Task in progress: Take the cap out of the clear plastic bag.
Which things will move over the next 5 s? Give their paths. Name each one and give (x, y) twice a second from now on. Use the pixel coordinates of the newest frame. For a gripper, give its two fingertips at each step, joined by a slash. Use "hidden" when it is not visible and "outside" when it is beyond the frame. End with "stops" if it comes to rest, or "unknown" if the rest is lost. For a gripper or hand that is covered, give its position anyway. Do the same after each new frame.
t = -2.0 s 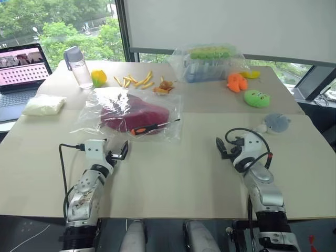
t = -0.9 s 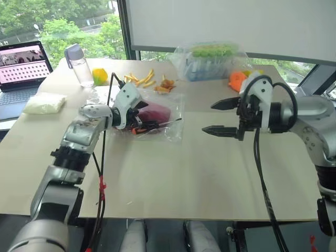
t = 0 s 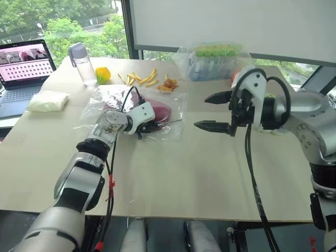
orange and black screwdriver: (153, 127) (148, 69) (154, 74) (193, 138) (188, 161) (191, 165) (194, 169) (189, 162) (147, 104) (93, 113) (61, 128)
dark red baseball cap: (136, 112) (138, 95) (143, 98) (168, 125) stops
clear plastic bag: (134, 113) (139, 89) (143, 88) (171, 129) (168, 130) (167, 132) stops
left gripper: (157, 123)/(160, 128) (145, 67)/(150, 71) (152, 74)/(156, 77) (193, 137)/(196, 141) (189, 140)/(197, 153) (188, 150)/(194, 172) (185, 166)/(189, 182) (174, 166)/(177, 173) (140, 119)/(143, 122) (89, 126)/(94, 128) (59, 137)/(65, 138)
right gripper: (194, 124)/(204, 101) (187, 117)/(198, 94) (186, 110)/(198, 89) (220, 93)/(237, 73) (218, 90)/(235, 70) (218, 91)/(235, 70) (217, 92)/(234, 70) (216, 92)/(233, 70) (212, 90)/(228, 69) (196, 125)/(202, 103) (191, 140)/(193, 118)

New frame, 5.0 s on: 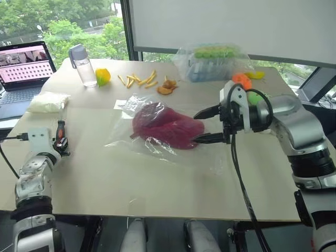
dark red baseball cap: (167, 126) (167, 126) (167, 126) (167, 126) (170, 125) (172, 125) (177, 115) (177, 121) (165, 118) (172, 113) (177, 113)
clear plastic bag: (167, 133) (167, 133) (167, 133) (167, 133) (169, 132) (171, 131) (175, 121) (180, 128) (166, 122) (168, 118) (172, 117)
left gripper: (59, 137)/(65, 138) (40, 99)/(64, 94) (138, 100)/(151, 121) (158, 114)/(158, 139) (153, 119)/(150, 143) (151, 131)/(145, 157) (159, 129)/(156, 138) (171, 146)/(169, 162) (131, 128)/(128, 137) (121, 111)/(121, 118) (135, 65)/(134, 80)
right gripper: (191, 140)/(193, 118) (197, 145)/(198, 122) (199, 118)/(205, 97) (207, 130)/(215, 109) (209, 131)/(218, 111) (211, 128)/(221, 109) (212, 127)/(224, 109) (212, 125)/(224, 106) (207, 123)/(218, 103) (207, 122)/(219, 103) (211, 123)/(223, 104)

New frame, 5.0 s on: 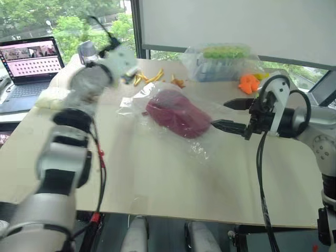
dark red baseball cap: (177, 113) (170, 113) (170, 112) (163, 113) (158, 110) (156, 105) (151, 102) (145, 99) (149, 97) stops
clear plastic bag: (172, 117) (165, 117) (165, 115) (159, 116) (158, 114) (161, 112) (155, 110) (147, 107) (154, 107) stops
left gripper: (135, 65)/(134, 80) (188, 109)/(201, 124) (201, 131)/(205, 147) (192, 131)/(194, 139) (183, 129)/(185, 134) (175, 126)/(177, 131) (155, 124)/(156, 129) (130, 121)/(130, 126) (146, 106)/(150, 128) (158, 92)/(160, 118) (156, 102)/(158, 127)
right gripper: (211, 123)/(223, 104) (218, 120)/(234, 102) (222, 116)/(239, 99) (222, 116)/(240, 99) (222, 114)/(240, 97) (223, 112)/(241, 96) (218, 112)/(235, 96) (213, 111)/(229, 96) (213, 111)/(229, 96) (209, 110)/(226, 94) (208, 111)/(225, 96)

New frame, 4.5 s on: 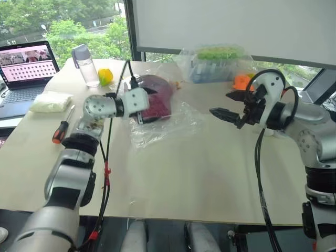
dark red baseball cap: (149, 98) (149, 98) (149, 98) (149, 98) (149, 98) (149, 98) (149, 98) (149, 98) (151, 99) (157, 104) (160, 108)
clear plastic bag: (156, 107) (155, 107) (154, 107) (154, 107) (154, 107) (154, 107) (154, 106) (154, 104) (158, 103) (165, 106) (163, 111)
left gripper: (158, 92)/(160, 118) (156, 102)/(158, 127) (155, 111)/(156, 135) (163, 108)/(164, 132) (172, 103)/(174, 128) (172, 106)/(172, 130) (167, 107)/(167, 128) (152, 104)/(153, 118) (157, 104)/(158, 108) (167, 99)/(169, 103) (182, 113)/(184, 117)
right gripper: (209, 110)/(226, 94) (208, 111)/(225, 96) (207, 112)/(224, 97) (208, 111)/(224, 97) (208, 111)/(224, 96) (210, 110)/(226, 95) (210, 110)/(227, 95) (209, 110)/(226, 95) (198, 115)/(212, 103) (185, 118)/(191, 113) (173, 127)/(179, 123)

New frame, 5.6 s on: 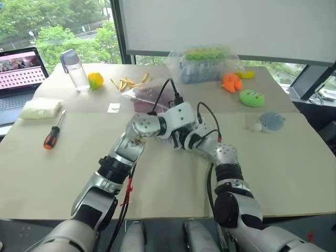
dark red baseball cap: (159, 109) (166, 110) (178, 110) (185, 111) (192, 111) (196, 111) (196, 121) (195, 121) (200, 115) stops
clear plastic bag: (163, 113) (168, 114) (180, 117) (186, 118) (192, 119) (195, 119) (193, 125) (196, 126) (205, 121) (202, 120) (201, 117)
left gripper: (189, 120)/(191, 124) (195, 123)/(197, 127) (202, 127)/(204, 132) (202, 129)/(203, 133) (201, 131)/(202, 135) (200, 131)/(201, 135) (209, 136)/(210, 140) (207, 135)/(209, 139) (211, 126)/(212, 131) (214, 117)/(215, 121) (210, 108)/(212, 112)
right gripper: (167, 126)/(174, 122) (179, 126)/(185, 122) (189, 129)/(196, 124) (194, 129)/(201, 124) (198, 129)/(206, 124) (200, 130)/(208, 123) (204, 140)/(210, 133) (205, 140)/(212, 132) (207, 131)/(215, 124) (207, 129)/(213, 123) (210, 129)/(214, 117)

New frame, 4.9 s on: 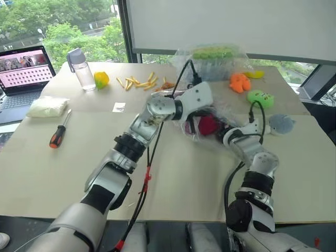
dark red baseball cap: (198, 114) (200, 114) (198, 114) (197, 114) (205, 116) (217, 121) (224, 93) (228, 54) hidden hidden (177, 17)
clear plastic bag: (201, 117) (201, 118) (200, 118) (199, 118) (204, 120) (212, 122) (210, 108) (206, 92) (200, 75) (156, 77) (131, 84)
left gripper: (210, 108)/(212, 112) (212, 108)/(213, 112) (211, 108)/(212, 112) (210, 108)/(211, 112) (212, 110)/(213, 114) (216, 112)/(217, 115) (214, 111)/(215, 115) (211, 109)/(212, 113) (212, 114)/(213, 119) (145, 94)/(146, 99) (111, 87)/(111, 92)
right gripper: (210, 129)/(215, 117) (209, 132)/(213, 119) (207, 129)/(211, 120) (204, 126)/(208, 121) (215, 126)/(218, 123) (230, 131)/(233, 128) outside outside outside outside (234, 0)/(238, 0)

